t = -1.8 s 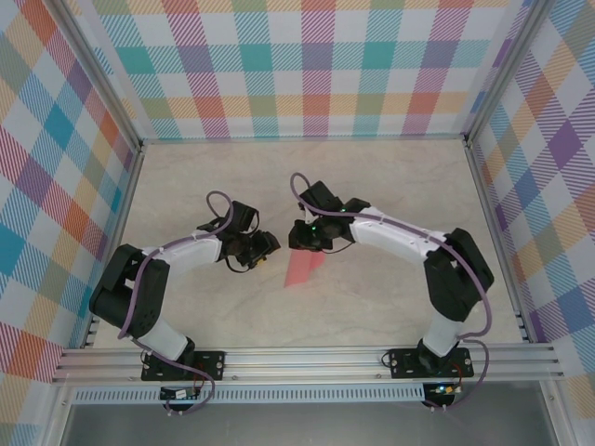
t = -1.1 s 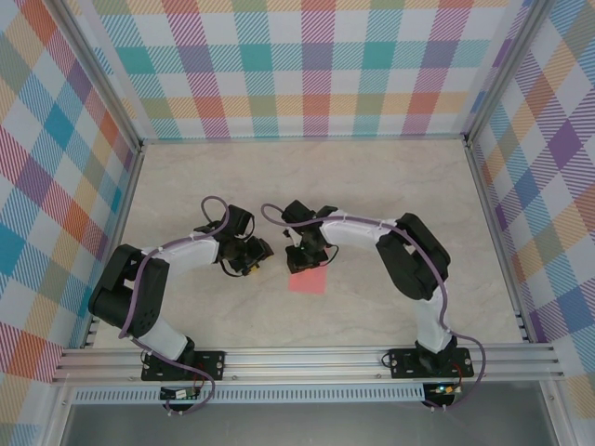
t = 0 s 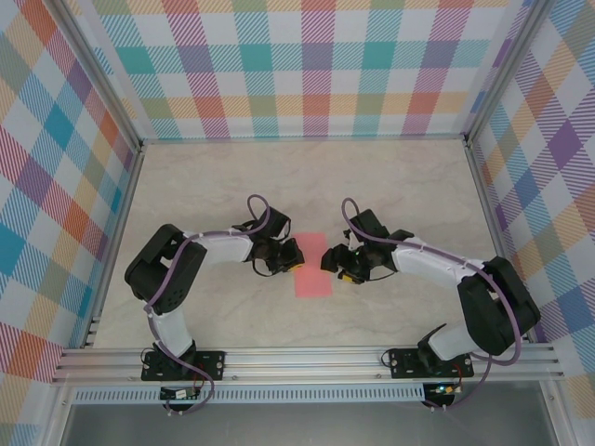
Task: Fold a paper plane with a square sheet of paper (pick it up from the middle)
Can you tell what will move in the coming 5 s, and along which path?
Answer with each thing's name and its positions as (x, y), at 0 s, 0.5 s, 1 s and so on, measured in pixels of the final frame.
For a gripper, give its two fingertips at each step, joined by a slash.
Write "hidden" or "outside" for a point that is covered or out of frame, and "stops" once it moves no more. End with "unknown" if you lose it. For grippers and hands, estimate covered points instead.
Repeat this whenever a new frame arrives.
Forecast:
robot's left gripper: (300, 264)/(302, 263) (299, 264)/(301, 263) (299, 264)/(300, 263) (299, 264)/(300, 263) (299, 264)/(300, 263) (300, 263)/(301, 263) (302, 252)/(303, 252) (302, 250)/(302, 250) stops
robot's right gripper: (323, 269)/(338, 276) (323, 277)/(335, 283) (322, 285)/(332, 289) (317, 285)/(326, 289) (321, 287)/(327, 290) (325, 284)/(325, 284) (325, 283)/(325, 283) (317, 273)/(317, 273) (307, 265)/(307, 265) stops

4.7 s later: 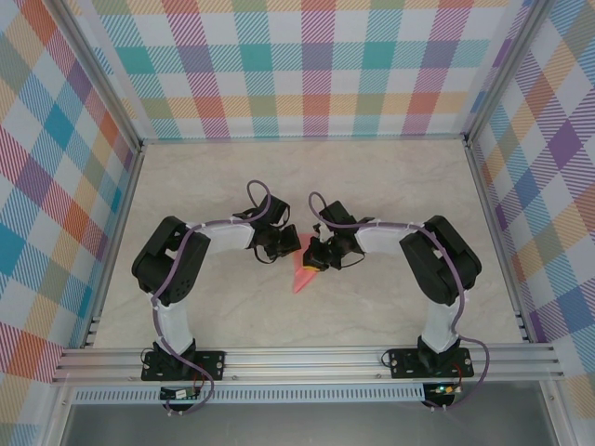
robot's left gripper: (297, 249)/(297, 248) (295, 251)/(295, 251) (295, 271)/(296, 271) (304, 282)/(304, 282) stops

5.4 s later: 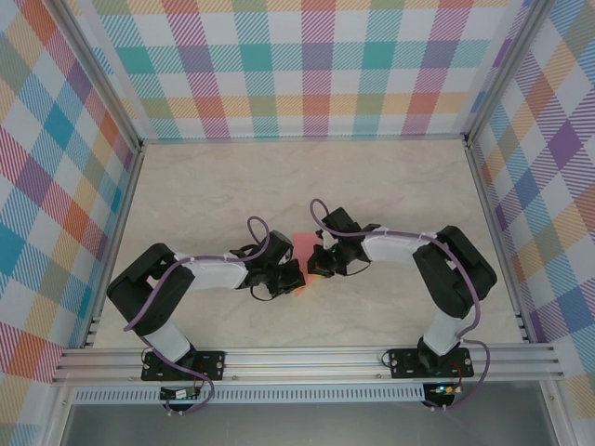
robot's right gripper: (309, 273)/(309, 273) (310, 276)/(310, 276) (311, 275)/(312, 275) (328, 252)/(328, 252) (312, 265)/(312, 265) (325, 259)/(325, 259) (313, 261)/(313, 261) (312, 270)/(312, 270) stops

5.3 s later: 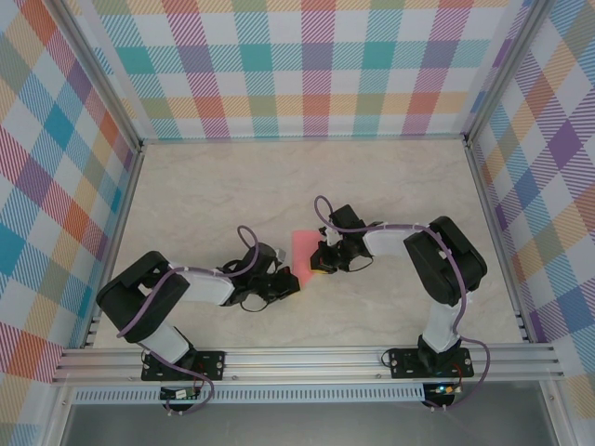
robot's left gripper: (299, 289)/(299, 289) (304, 271)/(304, 271) (298, 284)/(298, 284) (298, 284)/(298, 284) (298, 285)/(298, 285) (298, 284)/(298, 284) (302, 260)/(303, 260) (295, 265)/(295, 265) stops
robot's right gripper: (311, 270)/(311, 270) (311, 270)/(311, 270) (311, 270)/(311, 270) (308, 267)/(308, 267) (309, 274)/(309, 274) (334, 250)/(334, 250) (326, 255)/(336, 261) (321, 263)/(329, 269) (316, 259)/(324, 264) (315, 259)/(321, 264) (313, 262)/(313, 263)

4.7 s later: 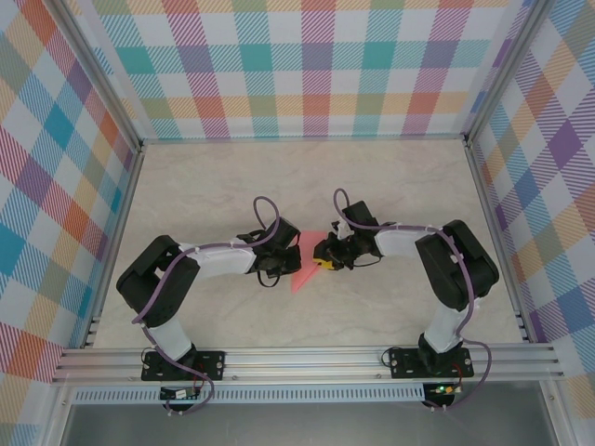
pink paper sheet: (309, 256) (310, 255) (323, 236) (323, 240) (325, 250) (325, 254) stops
robot's left gripper: (295, 265)/(295, 265) (286, 260)/(296, 258) (276, 243)/(300, 240) (279, 243)/(304, 245) (295, 255)/(315, 265) (305, 262)/(317, 272) (309, 266)/(314, 271) (312, 270)/(313, 272) stops
robot's right gripper: (312, 259)/(317, 263) (315, 261)/(315, 261) (324, 241)/(324, 241) (322, 235)/(322, 235) (324, 252)/(324, 252) (324, 257)/(324, 257) (320, 253)/(326, 260) (322, 237)/(338, 253) (325, 243)/(340, 253) (320, 253)/(331, 260) (318, 256)/(329, 262)

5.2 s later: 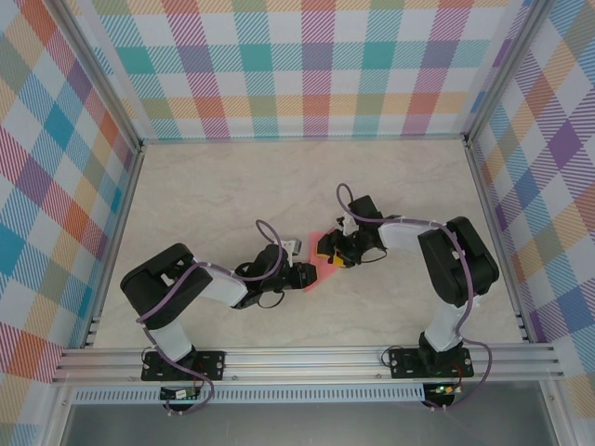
robot's left gripper: (311, 272)/(317, 271) (303, 266)/(313, 264) (312, 259)/(316, 258) (313, 263)/(313, 263) (313, 264)/(313, 264) (313, 259)/(313, 259) (312, 262)/(312, 262) stops

